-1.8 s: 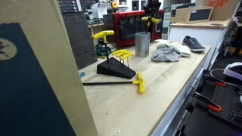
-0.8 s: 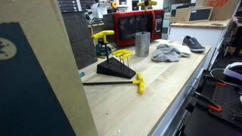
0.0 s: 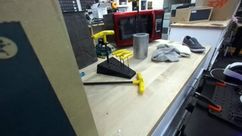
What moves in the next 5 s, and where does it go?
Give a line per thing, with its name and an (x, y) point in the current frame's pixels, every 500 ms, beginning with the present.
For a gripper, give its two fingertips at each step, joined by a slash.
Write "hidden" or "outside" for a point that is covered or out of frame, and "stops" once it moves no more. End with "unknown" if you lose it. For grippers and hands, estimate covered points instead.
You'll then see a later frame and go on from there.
yellow T-handle hex key: (137, 9) (138, 8) (136, 13) (134, 18) (130, 21) (124, 22) (121, 24) (120, 26) (112, 26) (110, 29) (111, 37)
gripper: outside/(138, 0) outside (132, 8)/(130, 10) (132, 10)/(131, 11) (133, 20)/(131, 21) (126, 15)/(123, 17) (123, 16)/(119, 18) (121, 18)/(117, 20) (114, 16)/(109, 18) (112, 18)/(108, 20) (112, 29)/(108, 30)

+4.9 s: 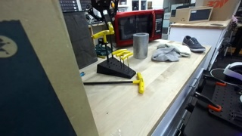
yellow T-handle hex key: (111, 36) (111, 41) (110, 41) (108, 41) (109, 41) (114, 39) (119, 39) (115, 37) (106, 33) (103, 28) (107, 26)
gripper: (113, 27)/(108, 29) (113, 32)/(109, 34) (111, 32)/(107, 34) (110, 32)/(106, 34) (111, 32)/(106, 34) (115, 31)/(111, 32) (121, 30)/(117, 32) (119, 27)/(115, 29) (108, 24)/(105, 26) (105, 18)/(102, 21) (109, 15)/(108, 16)

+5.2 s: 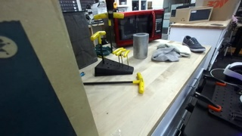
yellow T-handle hex key: (110, 26) (106, 30) (102, 30) (105, 25) (101, 33) (98, 37) (96, 38) (98, 39) (101, 39) stops
gripper: (110, 17)/(110, 19) (105, 21)/(106, 23) (100, 21)/(103, 23) (103, 16)/(106, 17) (99, 24)/(102, 26) (95, 28)/(98, 30) (93, 30)/(97, 31) (95, 31)/(99, 32) (98, 30)/(102, 31) (98, 30)/(101, 32) (96, 31)/(99, 32)

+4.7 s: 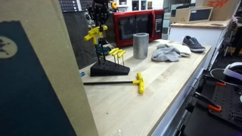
yellow T-handle hex key: (101, 39) (100, 39) (99, 40) (99, 40) (96, 40) (95, 40) (97, 41) stops
gripper: (97, 31)/(101, 32) (96, 31)/(99, 32) (96, 32)/(100, 33) (96, 32)/(99, 33) (93, 32)/(97, 33) (92, 32)/(96, 33) (94, 33)/(98, 35) stops

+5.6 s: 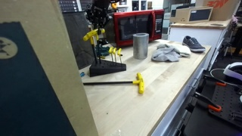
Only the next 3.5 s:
yellow T-handle hex key: (98, 40) (96, 44) (95, 47) stops
gripper: (95, 33)/(99, 34) (94, 36)/(105, 40) (90, 30)/(104, 36) (89, 16)/(101, 23) (102, 8)/(108, 14) (122, 7)/(124, 12) (148, 1)/(146, 5) outside

